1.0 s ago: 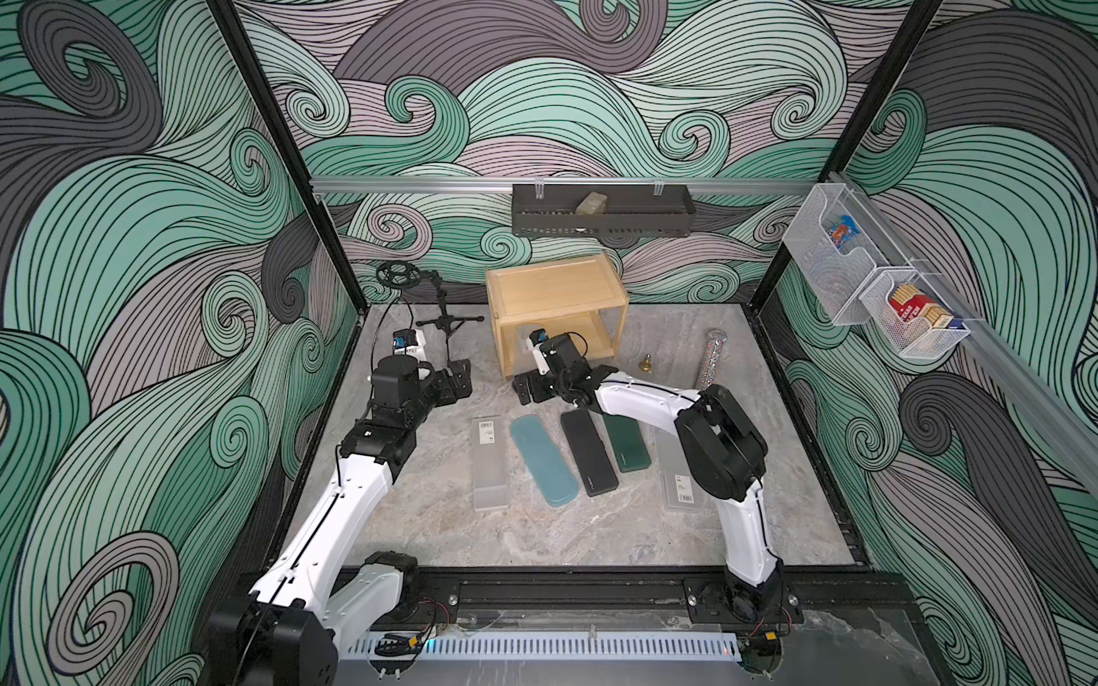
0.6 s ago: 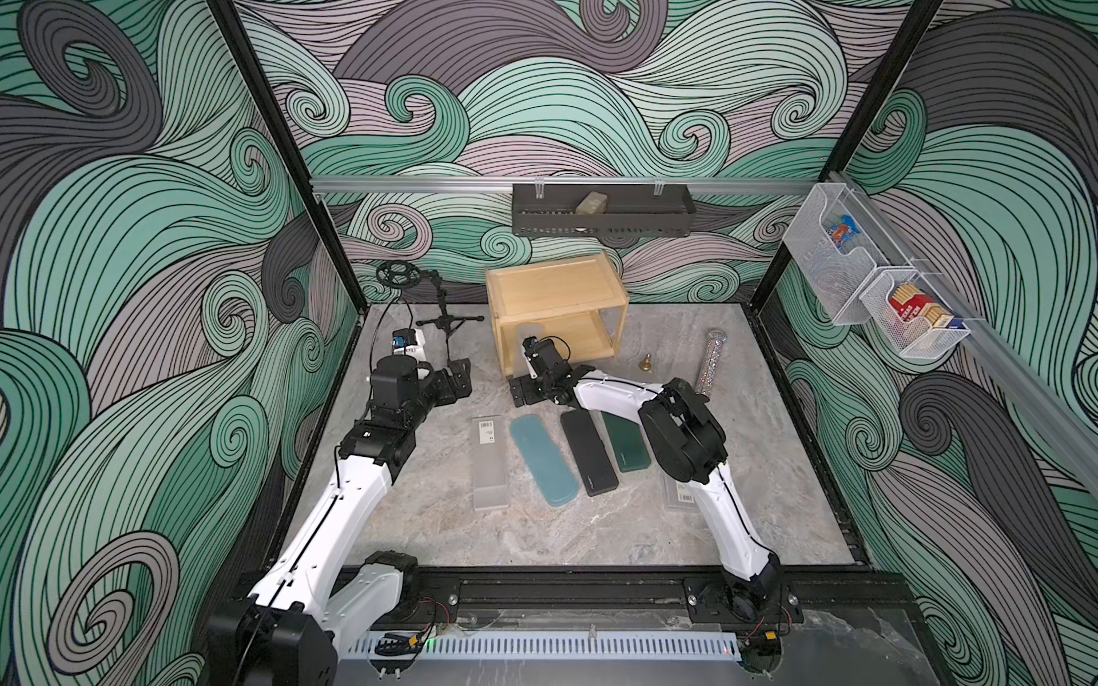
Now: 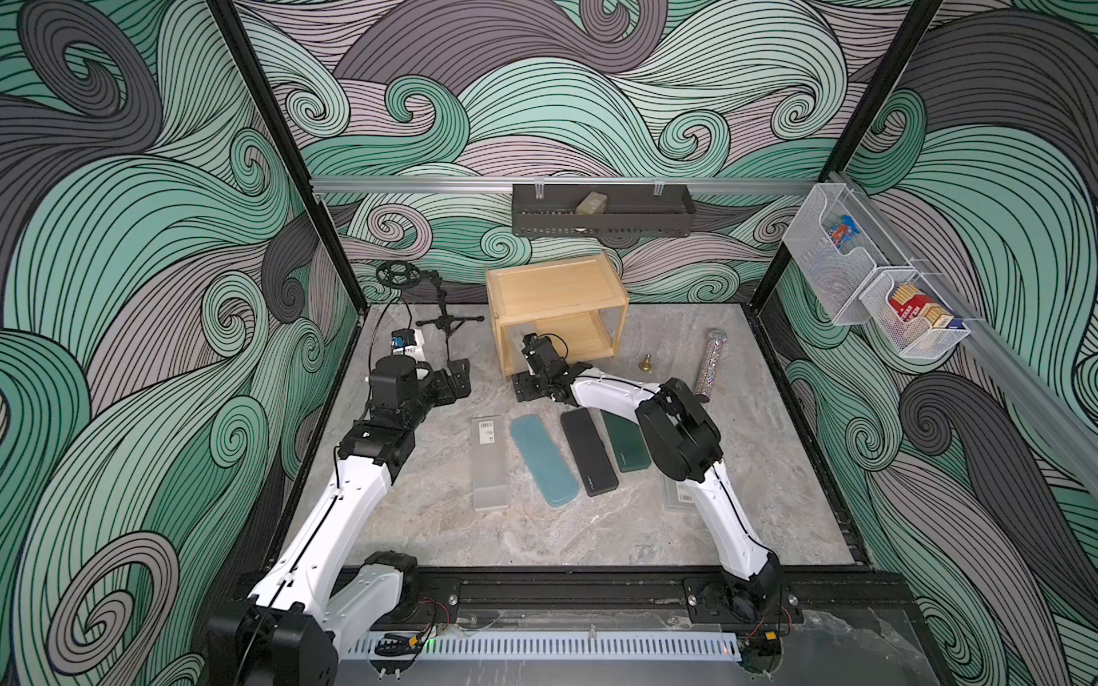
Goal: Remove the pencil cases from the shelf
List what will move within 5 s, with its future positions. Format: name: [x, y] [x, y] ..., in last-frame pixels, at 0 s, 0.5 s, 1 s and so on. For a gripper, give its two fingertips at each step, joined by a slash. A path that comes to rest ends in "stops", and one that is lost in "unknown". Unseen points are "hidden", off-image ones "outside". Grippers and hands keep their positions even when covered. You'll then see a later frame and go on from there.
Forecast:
frosted translucent pencil case: [530, 352] [532, 362] [549, 382] [510, 451] [463, 467] [431, 475] stops
robot's left gripper: [425, 371]/[467, 362] [424, 371]/[466, 362] [423, 371]/[465, 361] [421, 371]/[463, 361] [413, 372]/[457, 362] [412, 372]/[456, 362] [413, 367]/[456, 356] [390, 407]/[435, 397] [374, 401]/[419, 387] [382, 398]/[426, 387] [402, 398]/[443, 393]
robot's right gripper: [516, 385]/[544, 377] [527, 395]/[555, 386] [549, 414]/[577, 404] [520, 486]/[547, 463] [458, 493]/[484, 469] [426, 495]/[458, 466] [510, 390]/[546, 368] [663, 353]/[704, 356] [699, 385]/[743, 392] stops

